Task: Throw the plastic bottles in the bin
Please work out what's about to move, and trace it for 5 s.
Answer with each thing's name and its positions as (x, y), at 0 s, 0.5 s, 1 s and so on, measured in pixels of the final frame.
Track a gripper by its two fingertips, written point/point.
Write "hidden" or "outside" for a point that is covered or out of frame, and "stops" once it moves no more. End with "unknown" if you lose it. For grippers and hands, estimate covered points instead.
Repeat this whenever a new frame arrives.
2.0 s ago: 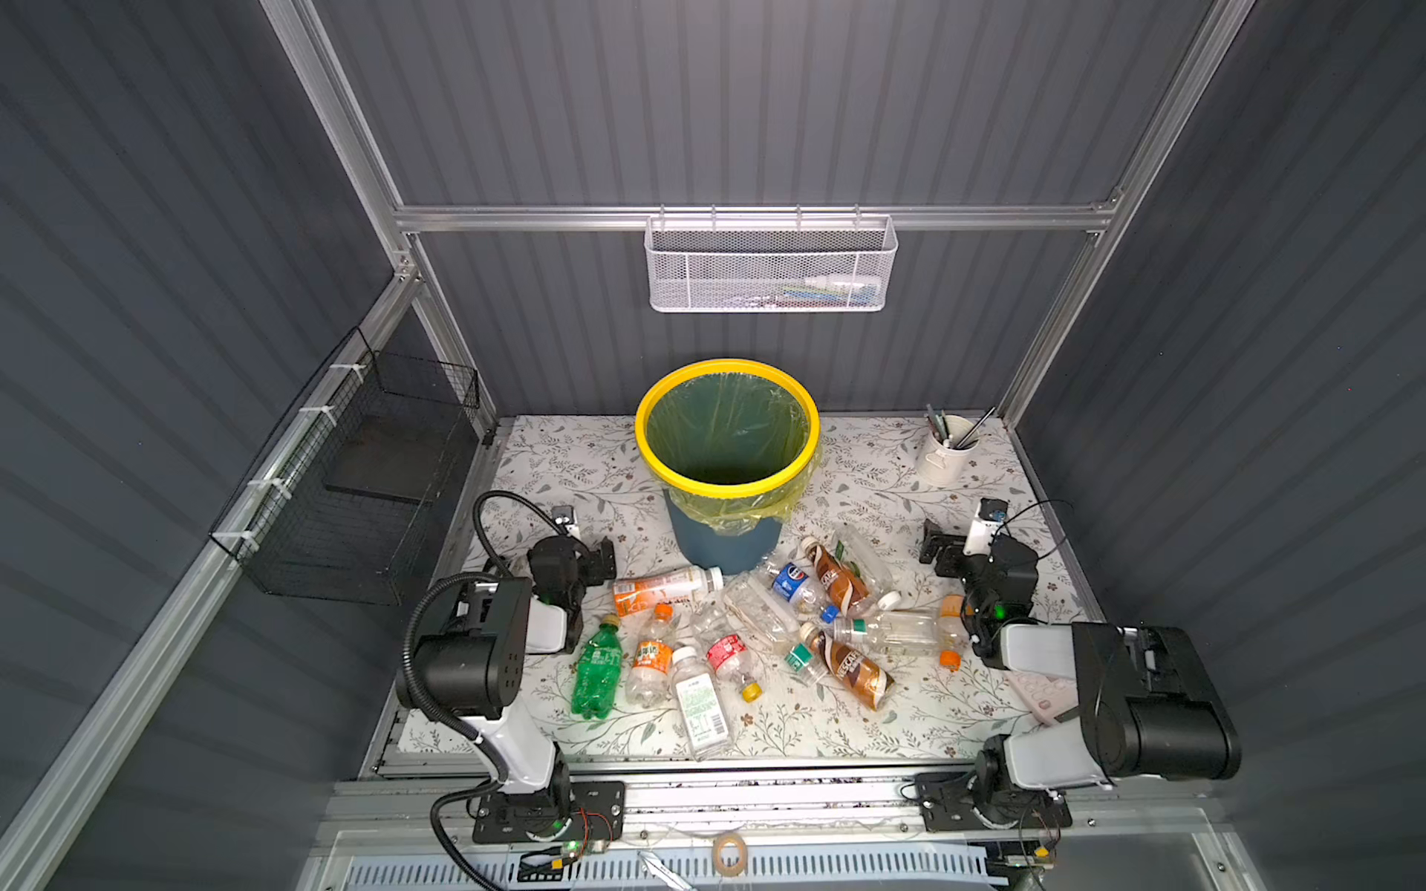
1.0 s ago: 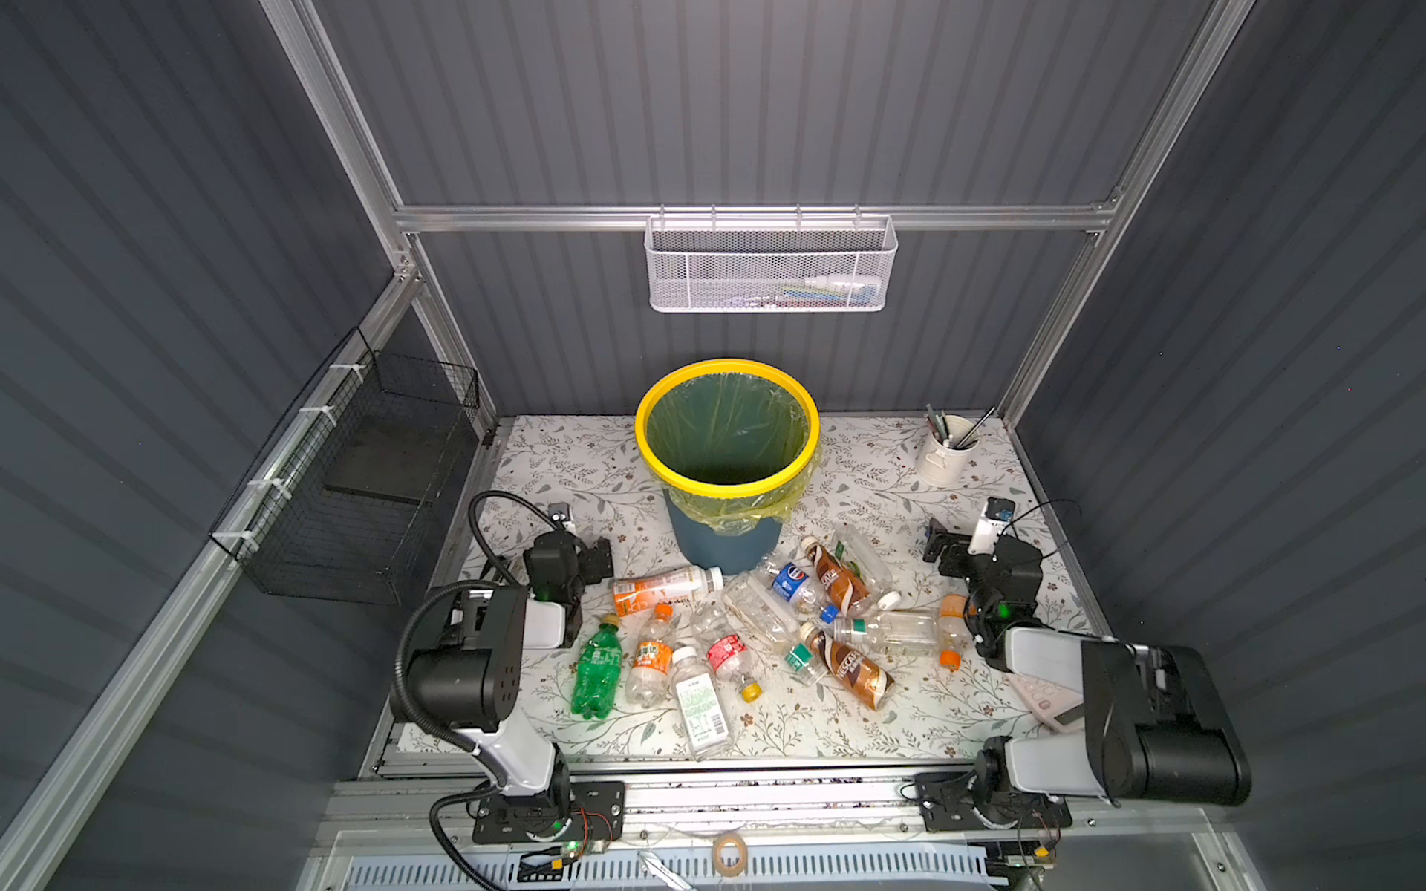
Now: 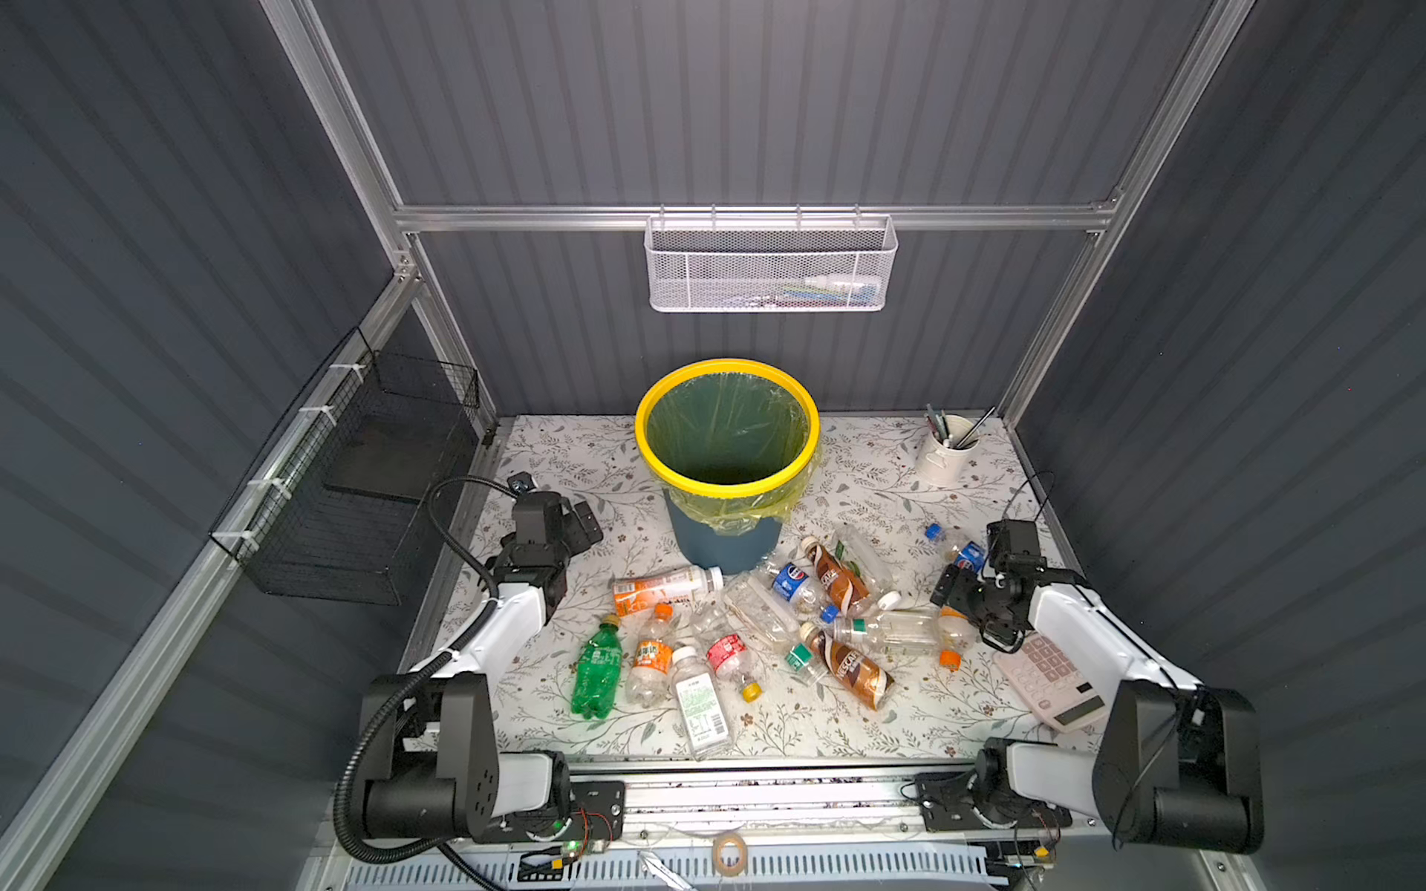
clear bottle with orange cap: (954, 624) (956, 615) (980, 499) (791, 478) hidden hidden hidden hidden hidden hidden hidden
blue-label water bottle: (967, 557) (967, 557) (967, 557) (967, 557) (967, 557) (967, 557) (967, 557) (966, 556) (963, 541) (967, 472) (782, 350)
left gripper: (586, 503)/(602, 537) (582, 501)/(599, 537) (577, 506)/(597, 539) (575, 517)/(596, 550) (591, 508)/(611, 544) (611, 502)/(629, 537) (613, 503)/(631, 537) (612, 504)/(630, 537) (610, 506)/(625, 540) stops
right gripper: (938, 593)/(978, 619) (942, 595)/(976, 617) (978, 463)/(996, 495) (832, 376)/(857, 405) (833, 394)/(856, 425) (937, 482)/(939, 512) (942, 524)/(943, 560) (939, 531)/(950, 563) (944, 524)/(958, 553) (956, 463)/(974, 488) (780, 334)/(795, 365)

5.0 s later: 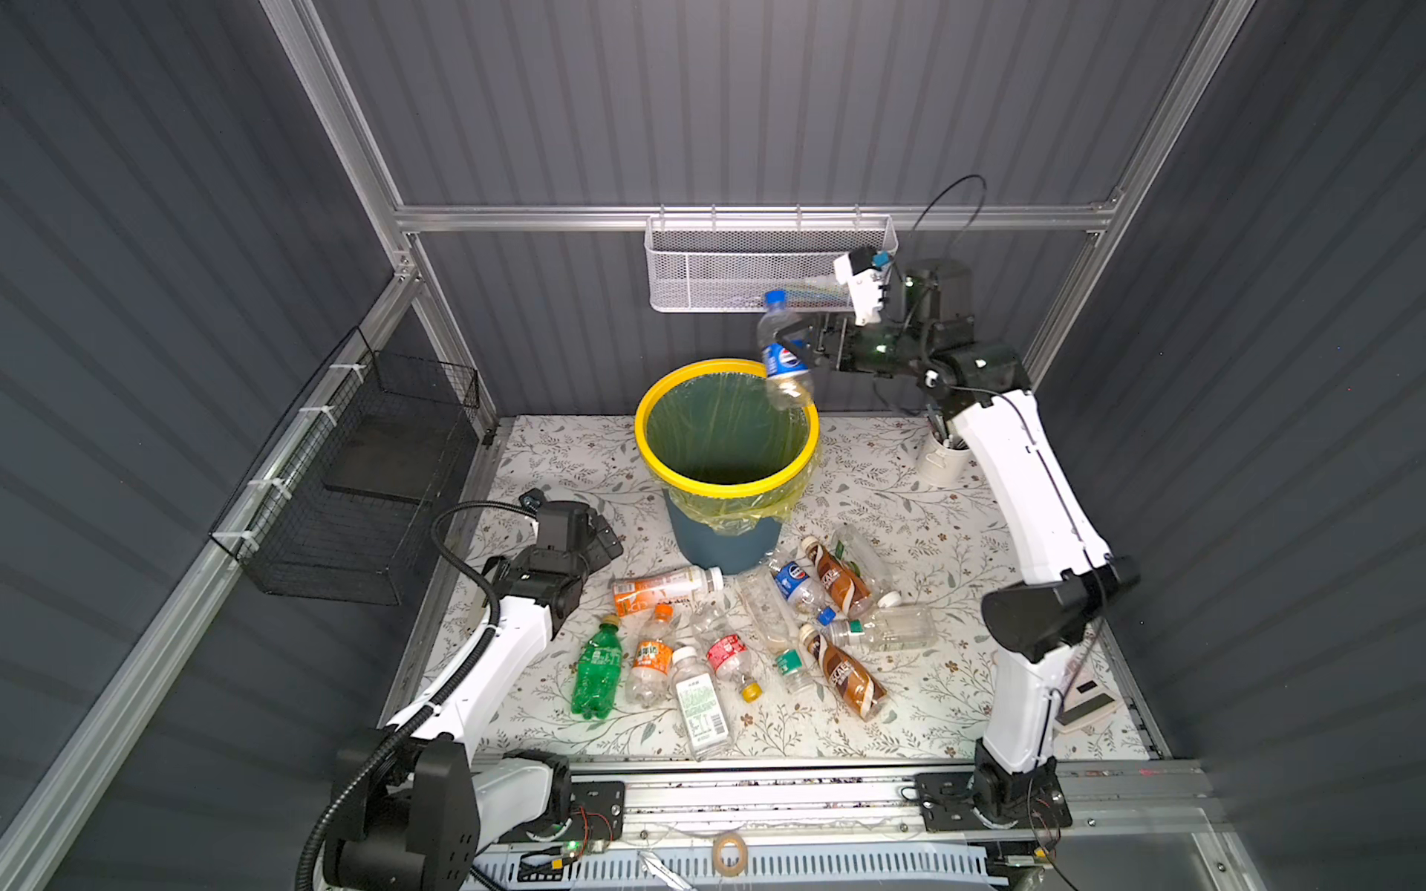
white and orange bottle: (664, 588) (664, 588) (664, 588) (664, 588) (664, 588) (664, 588) (666, 584) (639, 563) (612, 543) (557, 458) (654, 349)
left gripper: (606, 519)/(624, 550) (631, 529)/(641, 563) (655, 540)/(656, 576) (674, 552)/(661, 592) (682, 561)/(666, 610) (675, 561)/(664, 610) (671, 561)/(664, 604) (652, 545)/(641, 587) (634, 529)/(619, 571) (576, 473)/(582, 513) (652, 361)/(654, 402)
right gripper: (780, 334)/(795, 365) (839, 408)/(855, 441) (889, 470)/(904, 503) (899, 476)/(912, 507) (902, 474)/(918, 506) (905, 481)/(922, 512) (909, 490)/(927, 519) (912, 493)/(931, 521) (916, 497)/(935, 523) (929, 508)/(946, 537) (929, 519)/(949, 546)

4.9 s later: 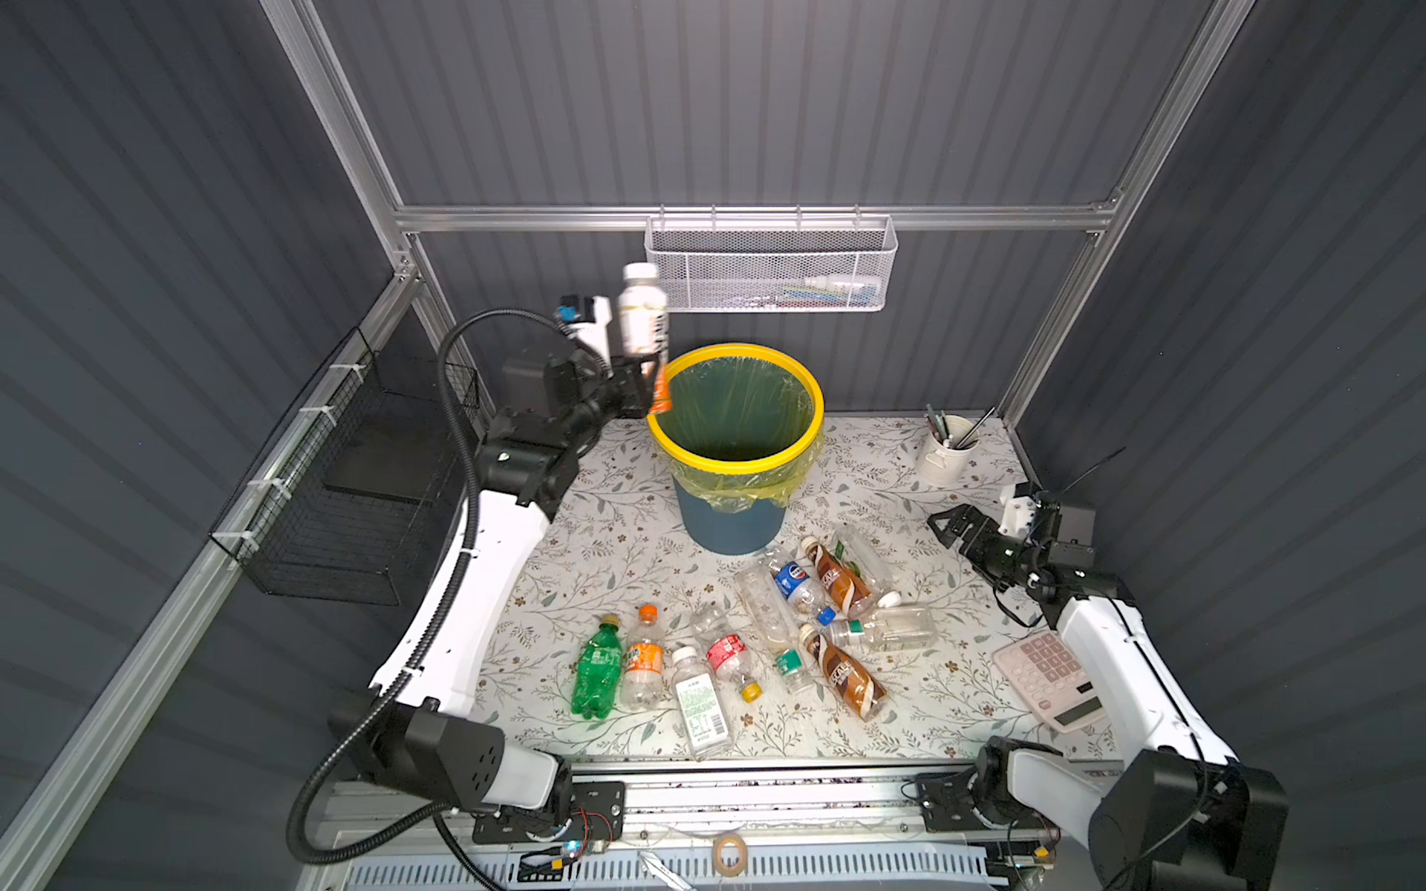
white and orange bottle: (644, 339) (718, 418) hidden hidden hidden hidden hidden hidden hidden hidden hidden
green-label bottle with white cap: (860, 572) (860, 572) (860, 572) (860, 572) (867, 569) (875, 565) (913, 513) (868, 370) (736, 429) (729, 447) (730, 445)
left gripper: (651, 361)/(653, 401) (662, 365)/(664, 410) (646, 406)/(650, 450) (602, 452)/(616, 491) (592, 465)/(608, 504) (591, 470)/(608, 510) (591, 483)/(608, 522) (589, 495)/(608, 531) stops
right gripper: (929, 519)/(949, 546) (929, 523)/(947, 549) (906, 529)/(924, 552) (870, 532)/(870, 563) (866, 530)/(863, 563) (872, 527)/(869, 560) (914, 492)/(918, 518) (868, 360)/(882, 390) (843, 381)/(860, 411) (899, 457)/(916, 498) (896, 529)/(922, 580)

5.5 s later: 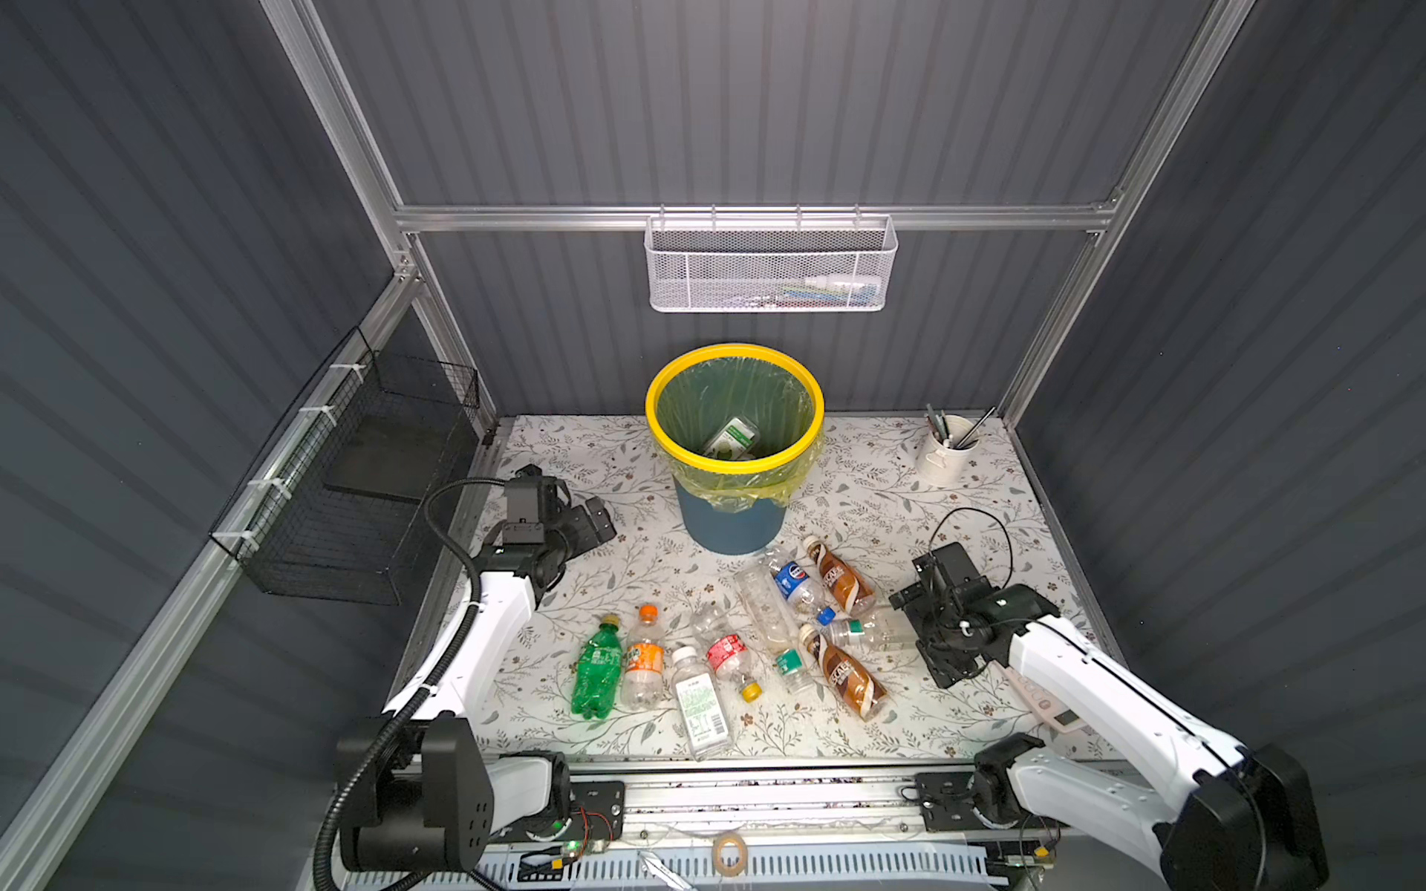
clear bottle with green neck band: (887, 628) (887, 628) (887, 628) (894, 624) (933, 596) (924, 460) (749, 421) hidden hidden hidden hidden
left gripper: (599, 499)/(615, 535) (602, 506)/(619, 539) (602, 506)/(620, 540) (602, 509)/(621, 544) (602, 514)/(620, 547) (600, 518)/(619, 552) (594, 524)/(614, 560) (616, 549)/(632, 586) (600, 615)/(632, 628) (585, 654)/(631, 655) (588, 664)/(633, 664)
right gripper: (894, 597)/(927, 657) (882, 588)/(913, 655) (881, 589)/(911, 652) (904, 589)/(926, 642) (945, 564)/(968, 614) (948, 424)/(972, 474) (820, 319)/(873, 375) (865, 392)/(909, 439) (901, 454)/(940, 499) (905, 472)/(943, 518) (909, 474)/(944, 523)

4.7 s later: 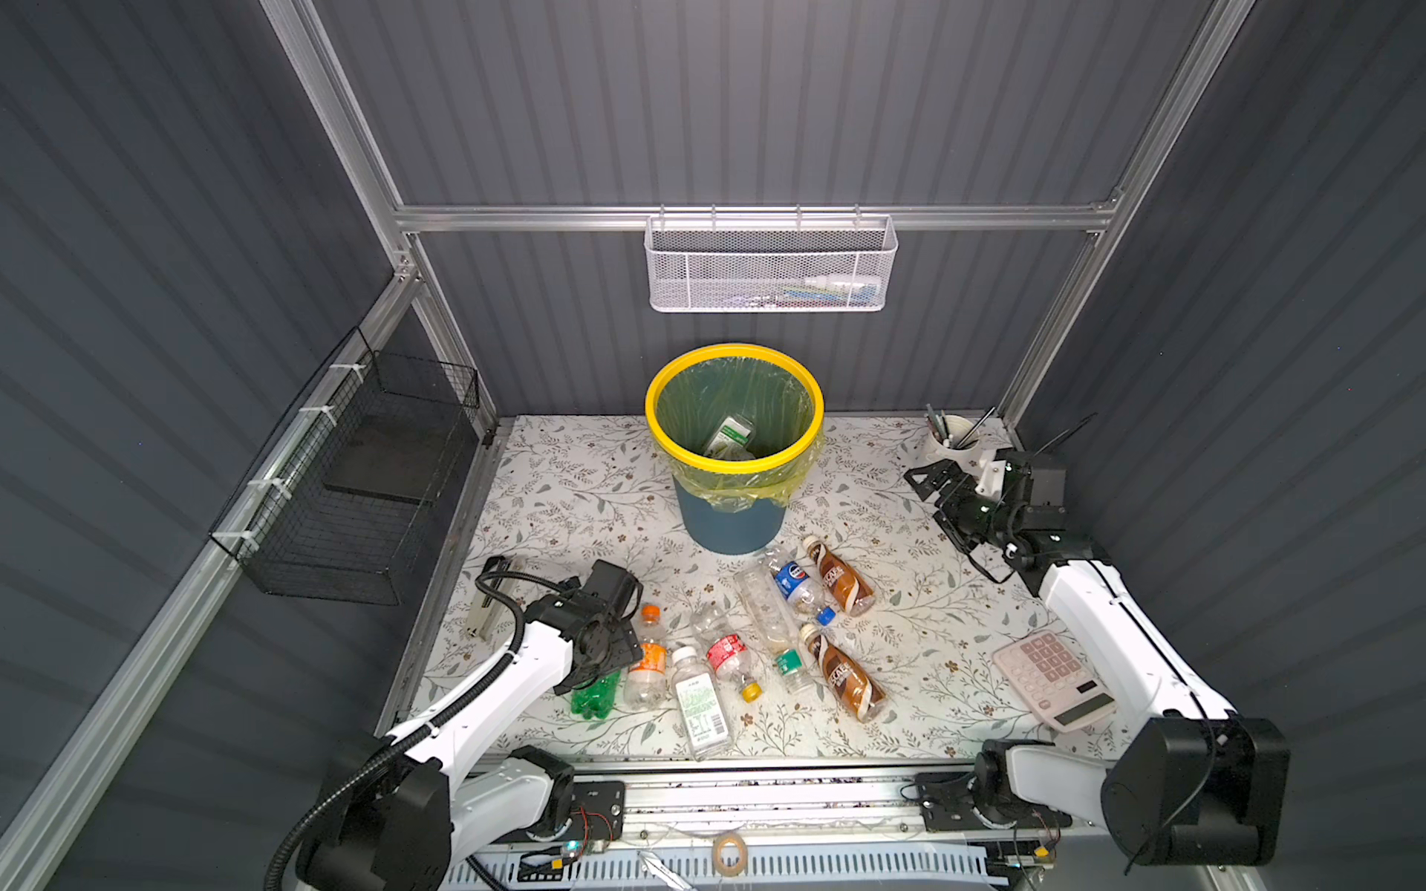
green soda bottle: (597, 668) (605, 666) (608, 655) (580, 580) (614, 452) (688, 381) hidden hidden hidden hidden hidden
brown coffee bottle: (840, 577) (840, 577) (840, 577) (840, 577) (840, 577) (840, 577) (840, 577) (840, 577) (845, 578) (863, 573) (885, 509)
left gripper: (582, 664)/(631, 664) (590, 663)/(634, 661) (590, 652)/(633, 647) (565, 572)/(605, 566) (602, 418)/(632, 430) (663, 335)/(679, 376) (628, 418)/(641, 457) (608, 494)/(625, 530) (603, 500)/(621, 535) (599, 504)/(617, 539) (598, 517)/(618, 551)
right gripper: (905, 474)/(942, 521) (914, 476)/(948, 525) (931, 480)/(961, 529) (955, 489)/(983, 539) (963, 494)/(990, 545) (951, 500)/(980, 551) (914, 518)/(945, 558) (848, 543)/(874, 568) (835, 551)/(860, 574) (844, 556)/(875, 573) (872, 503)/(895, 523)

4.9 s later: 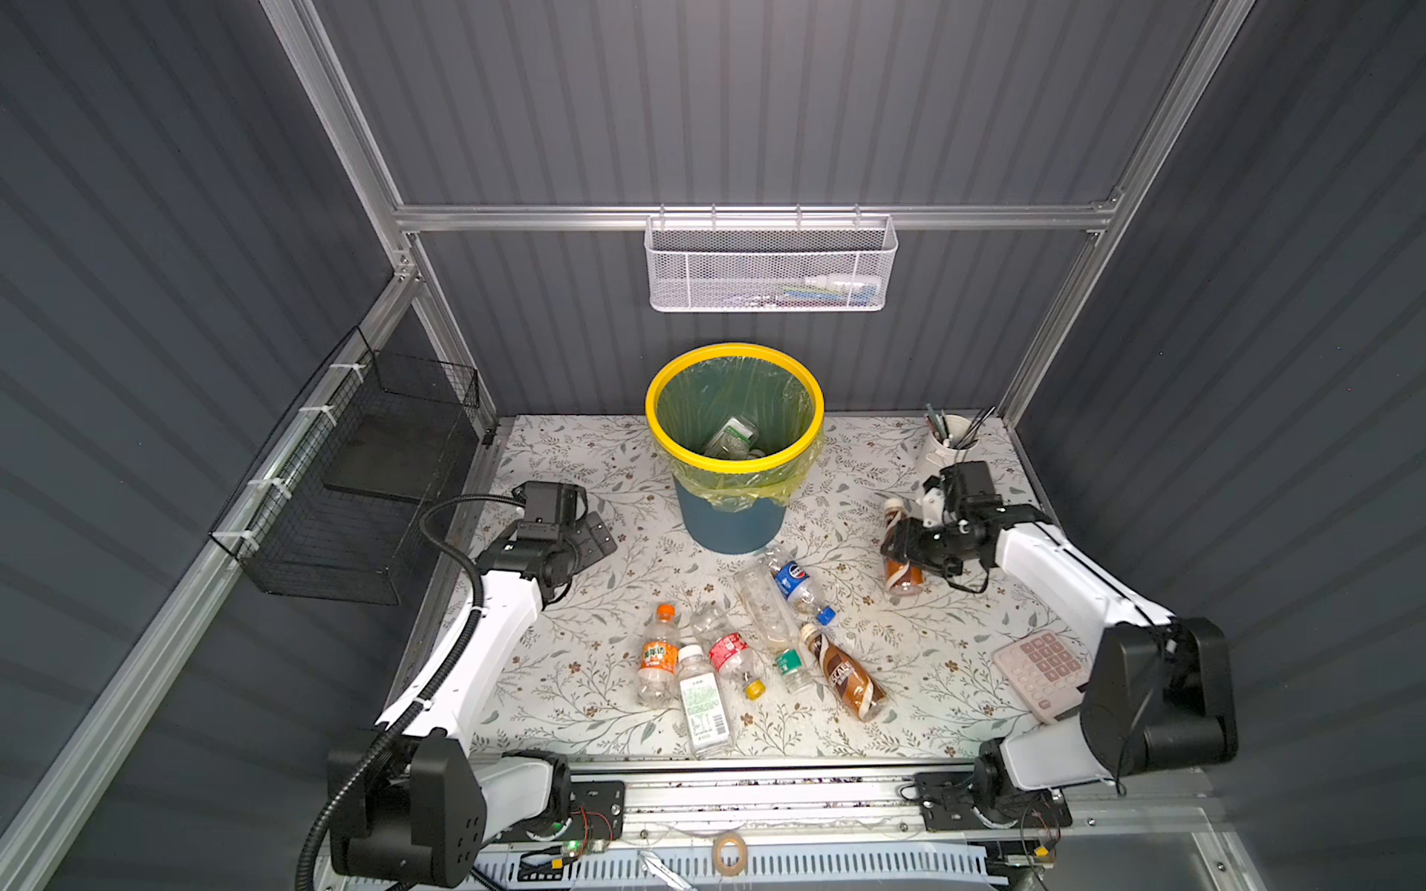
brown coffee bottle: (900, 550) (827, 345) (695, 435) (686, 441) (686, 441) (686, 441) (686, 441) (686, 441) (691, 446) stops
orange-label soda bottle: (660, 657) (660, 657) (660, 657) (660, 657) (656, 657) (648, 653) (639, 635) hidden (720, 446) stops
left gripper: (597, 515)/(617, 548) (602, 528)/(619, 561) (629, 547)/(642, 584) (641, 619)/(675, 626) (639, 657)/(682, 654) (629, 662)/(671, 662) (623, 617)/(657, 620) (617, 459)/(633, 492) (713, 376)/(717, 421) (631, 443)/(642, 483) (635, 489)/(648, 528)
right gripper: (887, 541)/(909, 559) (811, 350)/(838, 376) (801, 383)/(829, 406) (859, 462)/(888, 486) (877, 483)/(906, 508) (876, 485)/(905, 509) (881, 493)/(907, 517) (896, 506)/(920, 530) (896, 530)/(920, 557) (873, 566)/(900, 593) (842, 626)/(860, 659)

